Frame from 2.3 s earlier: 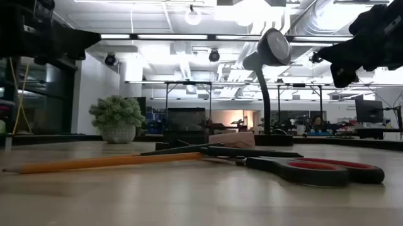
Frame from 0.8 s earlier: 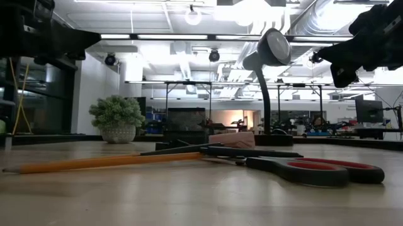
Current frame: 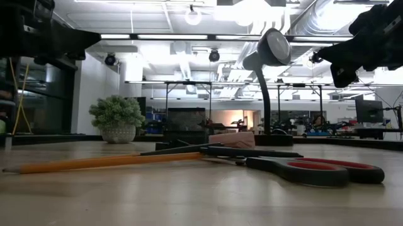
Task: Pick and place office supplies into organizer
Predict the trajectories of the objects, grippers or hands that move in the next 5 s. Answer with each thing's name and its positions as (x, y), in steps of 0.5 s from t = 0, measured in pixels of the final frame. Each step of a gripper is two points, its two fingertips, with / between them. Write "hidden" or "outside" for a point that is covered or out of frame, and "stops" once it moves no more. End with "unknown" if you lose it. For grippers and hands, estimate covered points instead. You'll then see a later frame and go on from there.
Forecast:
robot's left gripper: (100, 37)/(100, 37) (100, 37)/(100, 37) (100, 37)/(100, 37) (100, 38)/(100, 38) (103, 36)/(103, 36) (96, 3)/(96, 3) (101, 15)/(101, 15) (102, 49)/(102, 49) stops
robot's right gripper: (319, 56)/(319, 56) (319, 56)/(319, 56) (319, 56)/(319, 56) (319, 56)/(319, 56) (316, 50)/(316, 50) (316, 13)/(316, 13) (256, 22)/(256, 23) (234, 81)/(231, 86) (239, 129)/(237, 131) (234, 143)/(232, 146) (226, 124)/(223, 124)

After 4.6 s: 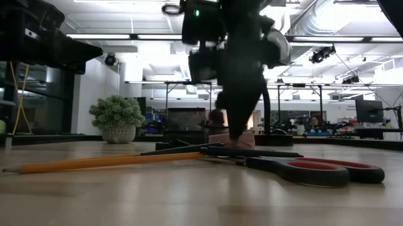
pink eraser: (232, 141) (232, 141) (232, 143) (230, 141) (231, 143) (238, 142) (229, 110) (222, 104) (223, 114) (226, 126) (227, 134)
robot's right gripper: (236, 132)/(233, 137) (238, 134)/(234, 134) (232, 145)/(229, 144) (230, 141)/(227, 139) (232, 154)/(230, 153) (241, 149)/(241, 149) (226, 104)/(226, 104) (220, 98)/(220, 98) (222, 103)/(222, 103) (223, 124)/(223, 124) (225, 126)/(224, 127)

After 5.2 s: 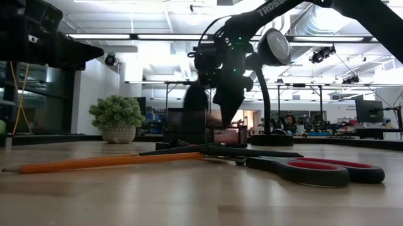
robot's left gripper: (103, 52)/(103, 52) (103, 52)/(103, 52) (102, 52)/(102, 52) (102, 52)/(102, 52) (88, 42)/(88, 42) (83, 37)/(82, 37) (83, 37)/(83, 37) (85, 38)/(85, 38) (87, 40)/(87, 40) stops
robot's right gripper: (226, 126)/(224, 127) (216, 79)/(216, 83) (239, 88)/(242, 93) (323, 114)/(314, 114) (286, 16)/(282, 23) (249, 53)/(237, 56) (238, 91)/(226, 93) (252, 121)/(237, 121) (257, 139)/(242, 138) (254, 145)/(241, 144) (260, 151)/(246, 150)

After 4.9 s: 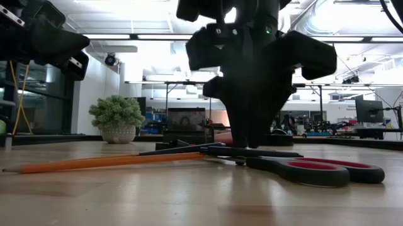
black pen: (251, 153) (251, 153) (251, 153) (251, 153) (253, 153) (255, 154) (236, 135) (194, 97) (172, 86) (167, 95) (170, 99)
orange pencil: (108, 162) (108, 162) (108, 162) (108, 162) (110, 162) (112, 162) (114, 162) stops
robot's right gripper: (253, 148)/(241, 147) (254, 152)/(241, 150) (255, 152)/(242, 150) (253, 150)/(240, 150) (255, 151)/(241, 151) (252, 160)/(244, 159) (244, 143)/(242, 143) (183, 98)/(183, 98) (168, 83)/(169, 83) (163, 95)/(164, 96) (165, 96)/(166, 96)

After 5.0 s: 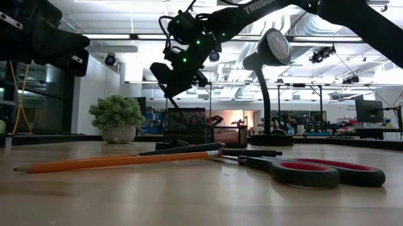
black pen: (170, 99) (166, 79) (196, 57) (200, 55) (196, 65) (190, 87) (185, 105) (180, 110) (182, 122) stops
robot's left gripper: (87, 41)/(87, 41) (87, 41)/(87, 41) (87, 41)/(87, 41) (93, 46)/(93, 46) (94, 48)/(94, 48) (94, 49)/(94, 49) (94, 48)/(94, 48) (94, 48)/(94, 48) (94, 48)/(94, 48) (89, 42)/(89, 42) (76, 32)/(76, 32)
robot's right gripper: (165, 96)/(166, 96) (162, 72)/(163, 72) (188, 64)/(189, 65) (210, 30)/(211, 31) (176, 60)/(177, 60) (173, 89)/(174, 89) (177, 98)/(178, 99) (175, 105)/(177, 105) (170, 98)/(176, 101) (153, 64)/(157, 67) (194, 56)/(194, 65)

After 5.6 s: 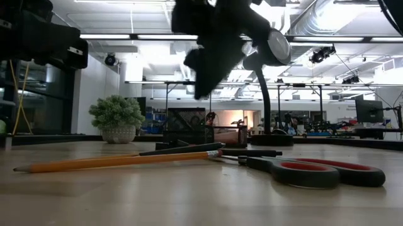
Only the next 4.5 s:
black pen: (182, 149) (182, 149) (182, 149) (179, 149) (175, 149) (166, 121) (177, 82) (202, 75) (199, 87) (196, 99)
orange pencil: (116, 158) (116, 158) (116, 158) (97, 153) (74, 148) (63, 145) (60, 144) stops
robot's left gripper: (76, 32)/(76, 32) (77, 32)/(77, 32) (78, 33)/(78, 33) (79, 34)/(79, 34) (79, 34)/(79, 34) (79, 34)/(79, 34) (79, 34)/(79, 34) (80, 35)/(80, 35) (83, 37)/(83, 37) (84, 38)/(84, 38)
robot's right gripper: (204, 95)/(197, 98) (216, 133)/(207, 132) (211, 143)/(202, 141) (214, 152)/(204, 149) (210, 150)/(208, 150) (192, 121)/(191, 121) (193, 79)/(193, 78) (224, 72)/(223, 72) (228, 89)/(227, 89) (215, 91)/(214, 91)

